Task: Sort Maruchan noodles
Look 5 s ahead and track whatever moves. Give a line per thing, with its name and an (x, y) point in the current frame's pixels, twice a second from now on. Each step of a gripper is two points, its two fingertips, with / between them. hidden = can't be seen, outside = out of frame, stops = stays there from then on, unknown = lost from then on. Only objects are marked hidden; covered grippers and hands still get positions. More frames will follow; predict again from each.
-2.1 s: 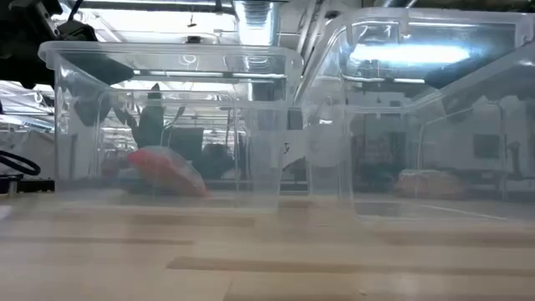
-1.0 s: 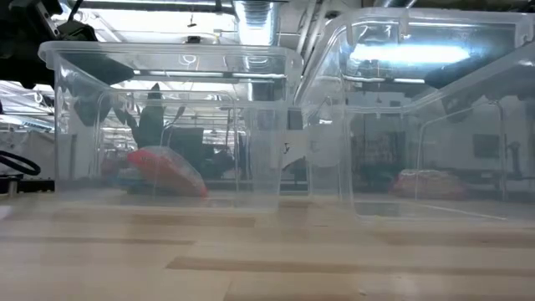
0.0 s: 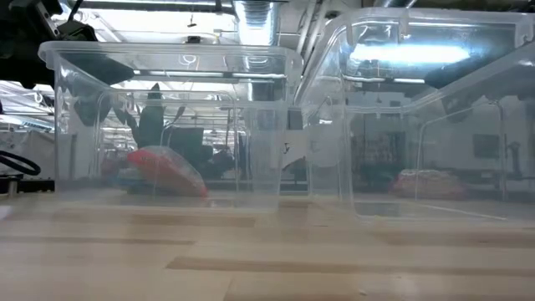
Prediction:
red-orange ramen packet: (428, 184) (428, 184) (428, 184) (428, 185) (427, 185) (427, 186) (436, 178) (379, 155) (306, 128) (283, 175) (283, 175)
robot's right gripper: (424, 98)/(421, 102) (424, 98)/(421, 102) (428, 34)/(427, 39) (404, 118)/(406, 119) (407, 165)/(431, 172) (399, 185)/(429, 188) (415, 186)/(416, 186) (356, 83)/(356, 83) (282, 109)/(283, 110) (292, 87)/(301, 97) outside

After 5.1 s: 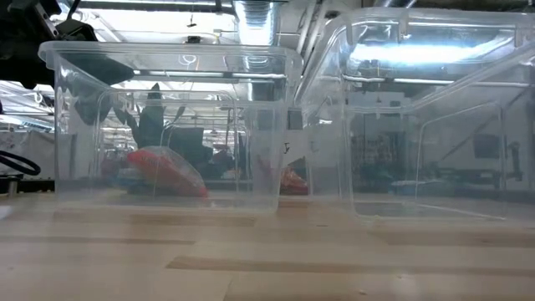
red ramen packet: hidden hidden hidden hidden hidden (306, 40) (301, 165) (303, 185) stops
robot's left gripper: (133, 74)/(133, 74) (133, 74)/(133, 74) (133, 74)/(133, 74) (133, 74)/(133, 74) (133, 74)/(133, 74) (134, 71)/(134, 71) (134, 26)/(133, 25) outside outside outside outside
robot's right gripper: outside outside outside outside outside (305, 72)/(305, 72) (292, 102)/(302, 113) (308, 28)/(318, 54) (316, 31)/(326, 57) (317, 34)/(328, 59) (317, 36)/(328, 61)

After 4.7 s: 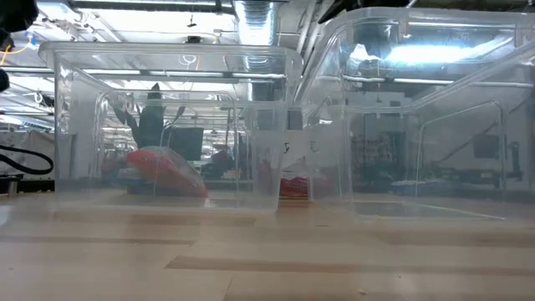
red and white ramen packet: hidden hidden hidden hidden hidden hidden hidden (266, 10) (273, 58) (286, 137) (292, 170)
robot's left gripper: outside outside outside outside outside outside outside outside (279, 47)/(279, 47) (288, 74)/(290, 71) (263, 42)/(268, 24)
robot's right gripper: (317, 34)/(328, 60) (316, 37)/(328, 62) (316, 37)/(328, 62) (316, 38)/(328, 62) (316, 38)/(328, 63) (304, 11)/(312, 38) outside/(307, 24) outside/(309, 15) outside outside outside

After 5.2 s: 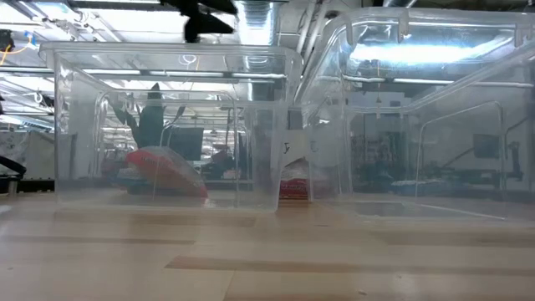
pink ramen packet: (167, 171) (167, 171) (167, 171) (168, 173) (169, 174) (180, 176) (191, 178) (201, 181) (201, 181) (204, 181) (208, 181)
blue soy sauce ramen packet: (152, 182) (152, 182) (152, 182) (153, 182) (154, 182) (168, 132) (183, 81) (197, 30) (158, 34) (156, 75) (162, 125)
robot's left gripper: (230, 29)/(234, 12) (201, 57)/(206, 43) (129, 134)/(147, 126) (125, 169)/(147, 161) (127, 180)/(143, 175) (145, 146)/(145, 146) (153, 72)/(153, 72) (189, 23)/(189, 23) (160, 11)/(160, 11) (173, 41)/(173, 39) (182, 91)/(182, 91)
robot's right gripper: outside outside outside outside outside outside/(335, 1) outside/(335, 1) outside/(335, 1) outside/(336, 7) stops

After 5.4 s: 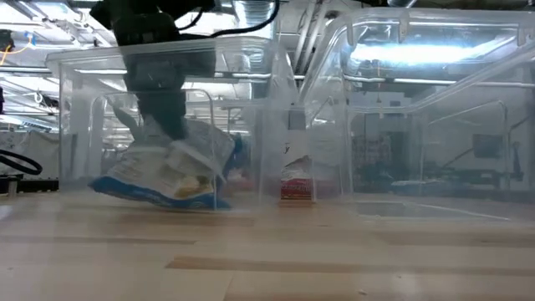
blue soy sauce ramen packet: (167, 166) (174, 173) (182, 181) stops
blue and yellow ramen packet: (420, 187) (420, 187) (420, 187) (420, 187) (420, 187) (420, 187) (415, 178) (385, 134) (356, 90) (250, 37) (226, 77)
clear plastic bin: (174, 125) (178, 127) (183, 129) stops
robot's left gripper: (180, 144)/(180, 143) (193, 142)/(193, 134) (205, 77)/(205, 56) outside outside outside outside stops
robot's right gripper: outside/(336, 7) outside/(336, 7) outside/(336, 8) outside/(340, 16) (392, 142)/(414, 144) (396, 186)/(415, 180) (400, 199)/(412, 193) (406, 158)/(407, 158) (348, 67)/(348, 68) outside (243, 64)/(244, 65)

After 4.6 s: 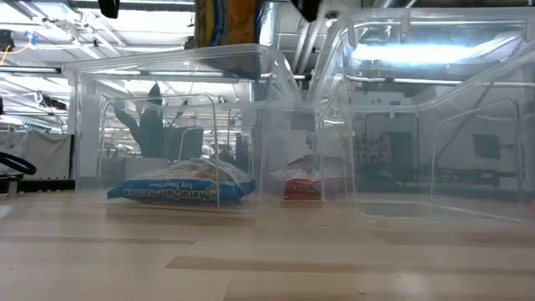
blue and yellow ramen packet: (229, 27) (225, 89) (216, 152) stops
robot's right gripper: (247, 5)/(247, 5) (243, 62)/(244, 67) (267, 7)/(273, 38) (325, 16)/(331, 42) (395, 34)/(392, 56) outside outside outside outside outside outside

